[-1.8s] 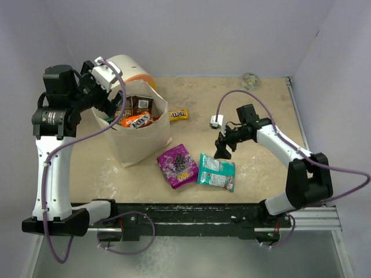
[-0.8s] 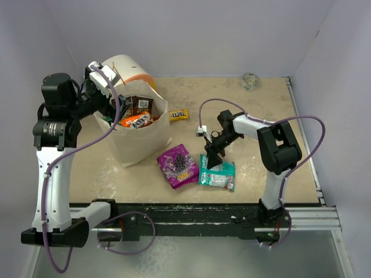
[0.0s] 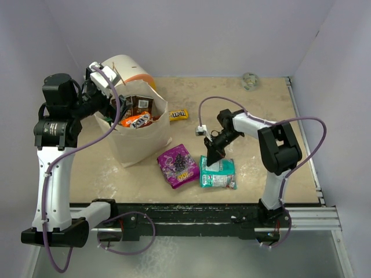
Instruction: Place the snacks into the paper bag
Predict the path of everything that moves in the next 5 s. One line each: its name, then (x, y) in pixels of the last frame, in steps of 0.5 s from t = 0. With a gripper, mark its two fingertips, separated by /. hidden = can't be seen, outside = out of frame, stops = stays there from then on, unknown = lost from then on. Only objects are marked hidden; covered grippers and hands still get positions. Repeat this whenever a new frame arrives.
teal snack pouch: (218, 173) (218, 148) (214, 121) (213, 106) (215, 101) (216, 103) (212, 105) (195, 92) (168, 76) hidden hidden
robot's left gripper: (114, 85)/(132, 103) (119, 84)/(136, 102) (139, 79)/(153, 100) (179, 86)/(186, 108) (199, 95)/(203, 110) (206, 97)/(208, 105) (206, 105)/(206, 105) (185, 93)/(185, 93) (157, 77)/(157, 77) (133, 81)/(133, 81) (124, 92)/(124, 92)
robot's right gripper: (206, 165)/(206, 165) (210, 140)/(210, 139) (214, 108)/(214, 107) (218, 89)/(218, 89) (222, 83)/(223, 83) (220, 88)/(220, 87) (219, 96)/(222, 89) (220, 126)/(230, 107) (224, 136)/(234, 119) stops

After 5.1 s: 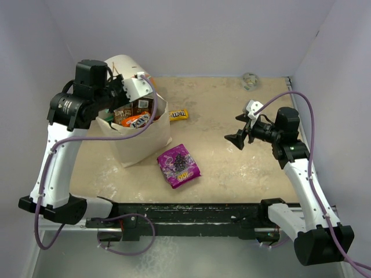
teal snack pouch: hidden (125, 98) (128, 101) (131, 106) (131, 112) (131, 117) stops
robot's left gripper: (124, 94)/(124, 94) (120, 95)/(120, 95) (124, 100)/(124, 100) (126, 110)/(126, 111) (121, 102)/(126, 115) (115, 83)/(129, 105) (110, 77)/(130, 93) (107, 72)/(129, 88) stops
robot's right gripper: (225, 136)/(235, 118) (225, 136)/(235, 118) (225, 137)/(235, 119) (225, 137)/(235, 119) (224, 137)/(235, 119) (224, 135)/(235, 117) (204, 131)/(213, 115) (190, 114)/(198, 107) (184, 113)/(192, 110) (182, 117)/(188, 115) (183, 117)/(184, 117)

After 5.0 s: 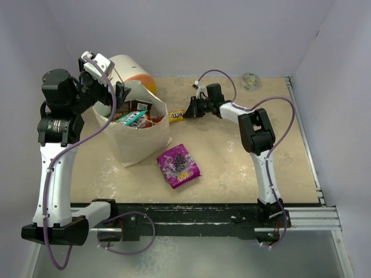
yellow M&M's packet: (177, 116) (193, 91) (208, 90) (213, 101) (216, 108) (206, 121) (205, 123) (205, 123) (200, 117) (183, 100) (142, 89)
robot's left gripper: (108, 72)/(130, 88) (111, 72)/(132, 89) (134, 75)/(150, 93) (173, 85)/(181, 107) (203, 101)/(206, 121) (211, 100)/(215, 111) (213, 102)/(216, 108) (213, 107)/(215, 109) (211, 109)/(211, 109) (190, 89)/(190, 89) (138, 69)/(138, 69)
robot's right gripper: (184, 117)/(184, 117) (203, 93)/(203, 93) (220, 90)/(220, 90) (225, 96)/(226, 96) (225, 101)/(225, 100) (216, 111)/(216, 110) (214, 112)/(214, 112) (214, 111)/(215, 111) (214, 120)/(218, 109) (218, 129)/(225, 112) (221, 135)/(229, 119)

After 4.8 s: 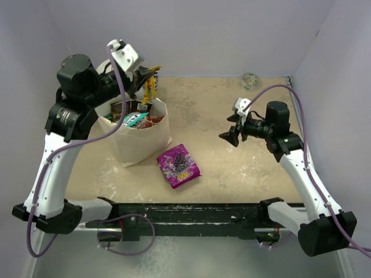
yellow M&M's packet: (151, 85) (122, 95) (111, 97) (118, 106) (124, 110) (128, 110) stops
purple grape snack pouch: (178, 166) (178, 166) (178, 166) (178, 166) (178, 166) (178, 166) (178, 166) (178, 166) (178, 166) (179, 165) (184, 160)
robot's left gripper: (154, 70)/(154, 70) (131, 78)/(131, 78) (122, 84)/(122, 84) (128, 96)/(128, 96) (129, 99)/(129, 102) (123, 85)/(131, 103) (113, 79)/(131, 99) (104, 81)/(126, 97) (105, 81)/(127, 96) (106, 81)/(129, 96) (104, 74)/(127, 91)
robot's right gripper: (219, 135)/(227, 119) (222, 135)/(230, 119) (222, 134)/(230, 118) (221, 135)/(230, 119) (221, 136)/(230, 119) (219, 137)/(228, 121) (215, 137)/(223, 121) (194, 151)/(200, 139) (182, 153)/(187, 144) (181, 155)/(182, 152) (184, 150)/(184, 150)

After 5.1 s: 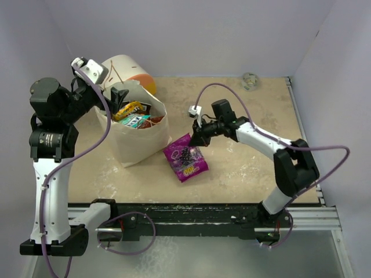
purple grape snack pouch: (185, 158) (201, 155) (217, 151) (223, 147) (225, 148) (224, 148) (222, 146) (215, 136) (207, 104) (179, 74) (131, 76)
robot's left gripper: (105, 72)/(128, 89) (127, 68)/(143, 85) (180, 86)/(188, 106) (208, 113)/(208, 134) (214, 125)/(212, 143) (219, 134)/(218, 141) (217, 137)/(217, 137) (212, 128)/(212, 128) (202, 98)/(202, 98) (170, 66)/(170, 66) (119, 70)/(119, 70)
robot's right gripper: (188, 145)/(189, 145) (210, 146)/(210, 145) (220, 143)/(220, 143) (228, 139)/(228, 139) (229, 139)/(229, 139) (229, 140)/(229, 139) (229, 138)/(230, 135) (230, 141)/(237, 125) (232, 138)/(241, 123) (233, 135)/(243, 120) (233, 134)/(244, 119)

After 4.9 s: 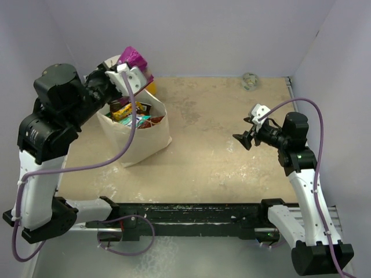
purple grape snack pouch: (131, 74) (132, 93) (133, 97) (131, 103) (131, 108) (131, 113) (133, 117) stops
robot's left gripper: (123, 67)/(123, 67) (129, 83)/(129, 83) (132, 89)/(132, 89) (127, 95)/(127, 95) (127, 101)/(127, 101) (134, 103)/(134, 103) (132, 109)/(133, 110) (128, 108)/(133, 117) (121, 91)/(133, 109) (107, 79)/(130, 94) (80, 82)/(108, 88)
robot's right gripper: (233, 134)/(244, 119) (233, 134)/(244, 119) (233, 134)/(244, 118) (233, 134)/(244, 118) (232, 135)/(243, 118) (232, 135)/(243, 118) (232, 135)/(243, 119) (232, 136)/(242, 119) (231, 136)/(243, 119) (240, 115)/(259, 103) (250, 103)/(273, 95)

